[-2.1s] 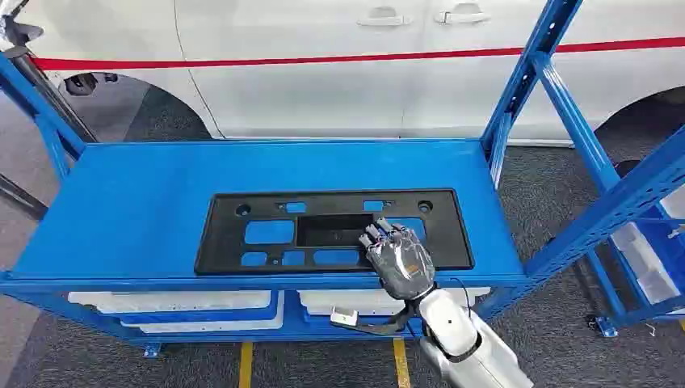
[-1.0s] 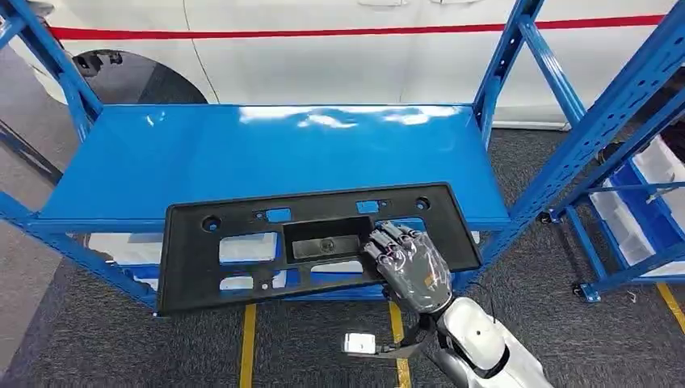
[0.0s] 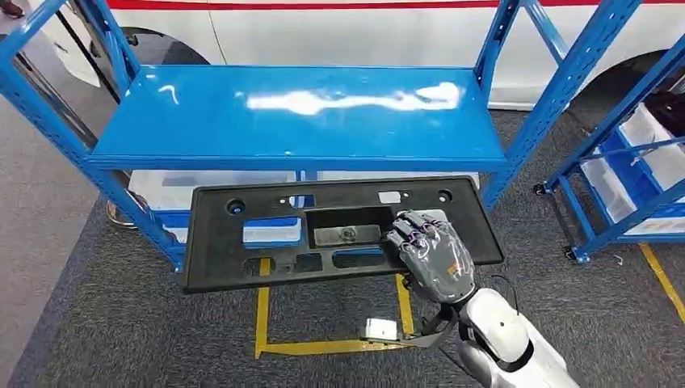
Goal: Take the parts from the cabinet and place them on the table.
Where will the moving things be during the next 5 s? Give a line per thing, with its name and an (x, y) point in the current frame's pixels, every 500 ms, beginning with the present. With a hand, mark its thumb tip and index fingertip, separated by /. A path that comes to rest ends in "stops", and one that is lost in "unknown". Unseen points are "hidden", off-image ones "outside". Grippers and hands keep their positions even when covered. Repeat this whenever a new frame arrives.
black license plate holder: (340, 233) (347, 223) (353, 214) (359, 207) (362, 208) (373, 206) (386, 208) (400, 210) (411, 212) (417, 215) (444, 204)
right robot hand: (405, 258)/(387, 236) (411, 249)/(394, 227) (418, 241)/(401, 217) (423, 234)/(407, 211) (425, 235)/(408, 213) (431, 234)/(415, 212) (442, 238)/(427, 215) (453, 241)/(438, 219) (462, 245)/(448, 222) (470, 248)/(456, 224) (497, 238)/(485, 213)

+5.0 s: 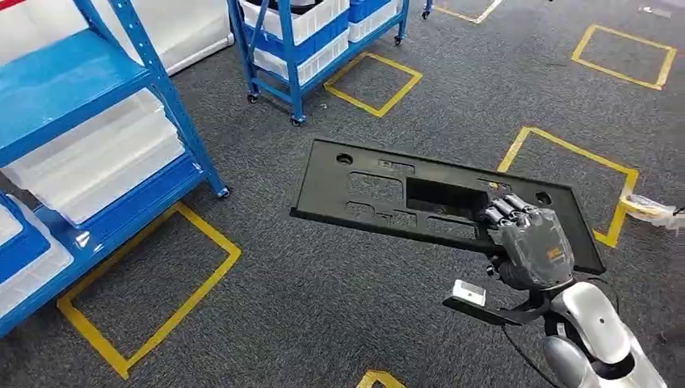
black license plate holder: (444, 204) (439, 177) (439, 170) (480, 175) (487, 180) (508, 191) (515, 198) (530, 196) (549, 192) (556, 190) (558, 189)
right robot hand: (497, 238)/(485, 213) (495, 213)/(482, 188) (495, 207)/(481, 182) (529, 211)/(515, 186) (533, 217)/(516, 192) (553, 227)/(535, 202) (556, 233)/(538, 207) (566, 230)/(549, 204) (580, 225)/(563, 198) (585, 223)/(570, 198) (588, 222)/(573, 197)

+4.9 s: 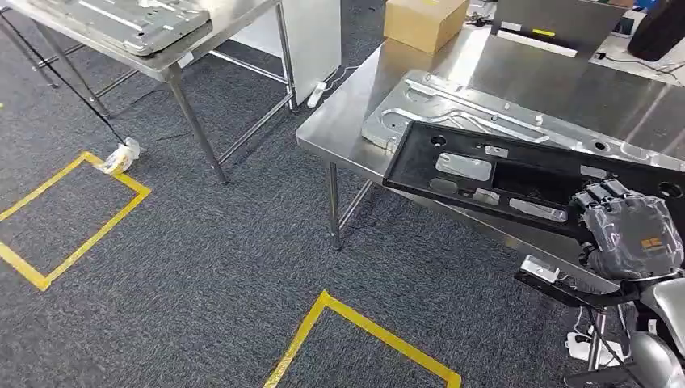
black license plate holder: (559, 190) (554, 187) (550, 185) (546, 182) (536, 185) (526, 188) (510, 189) (487, 182) (464, 177) (448, 181) (446, 184)
right robot hand: (589, 223)/(574, 198) (585, 219)/(570, 194) (582, 215)/(567, 189) (579, 211)/(563, 184) (569, 213)/(554, 187) (559, 216)/(544, 190) (541, 212)/(526, 188) (519, 207)/(504, 182) (498, 203)/(483, 179) (483, 205)/(468, 182) (481, 207)/(466, 184)

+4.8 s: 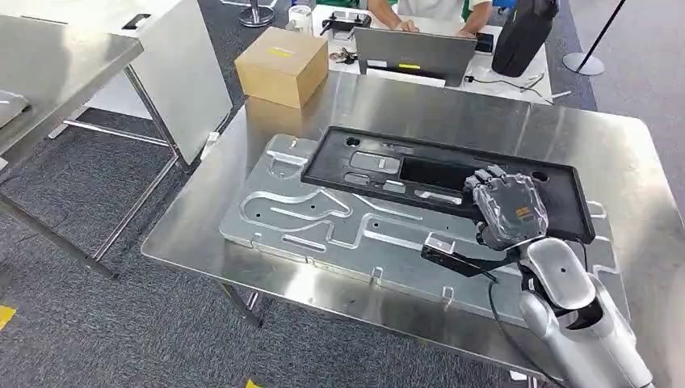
black license plate holder: (447, 182) (445, 188) (443, 194) (436, 209) (427, 224) (427, 223) (427, 223) (427, 223) (429, 226) (416, 207) (418, 179)
right robot hand: (482, 205)/(467, 182) (479, 209)/(464, 187) (476, 215)/(462, 193) (466, 231)/(453, 203) (452, 249)/(442, 211) (445, 248)/(444, 200) (435, 246)/(451, 174) (424, 243)/(458, 148) (426, 252)/(457, 160) (438, 262)/(464, 164) (444, 259)/(468, 162)

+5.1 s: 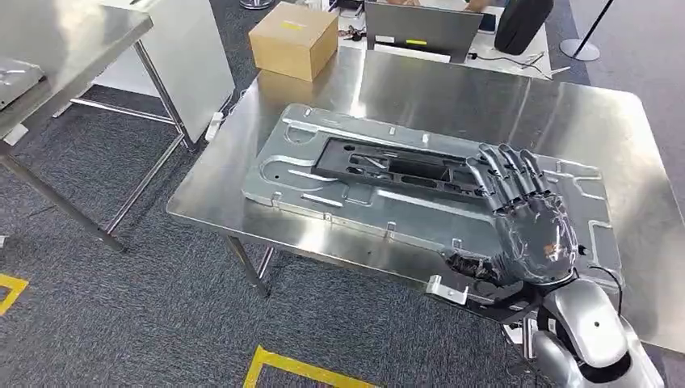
black license plate holder: (420, 173) (414, 149) (408, 125) (400, 99) (393, 83) (392, 75) (395, 72) (397, 72) (397, 72) (412, 73) (456, 82)
right robot hand: (444, 258)/(469, 161) (455, 277)/(482, 188) (466, 296)/(495, 214) (527, 370)/(541, 292) outside outside outside outside outside outside outside

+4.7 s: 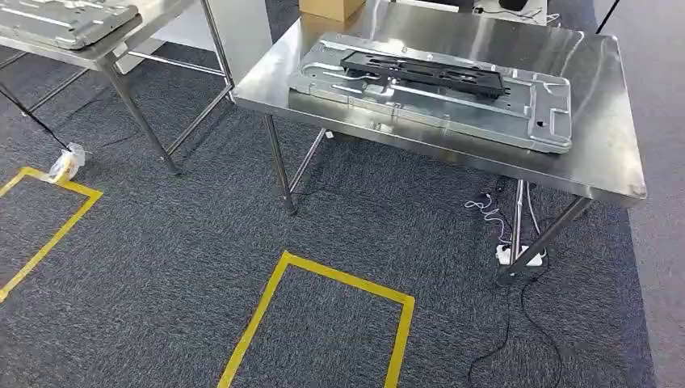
black license plate holder: (422, 74) (480, 88) (538, 102) (608, 126) (661, 150) hidden hidden hidden hidden hidden hidden

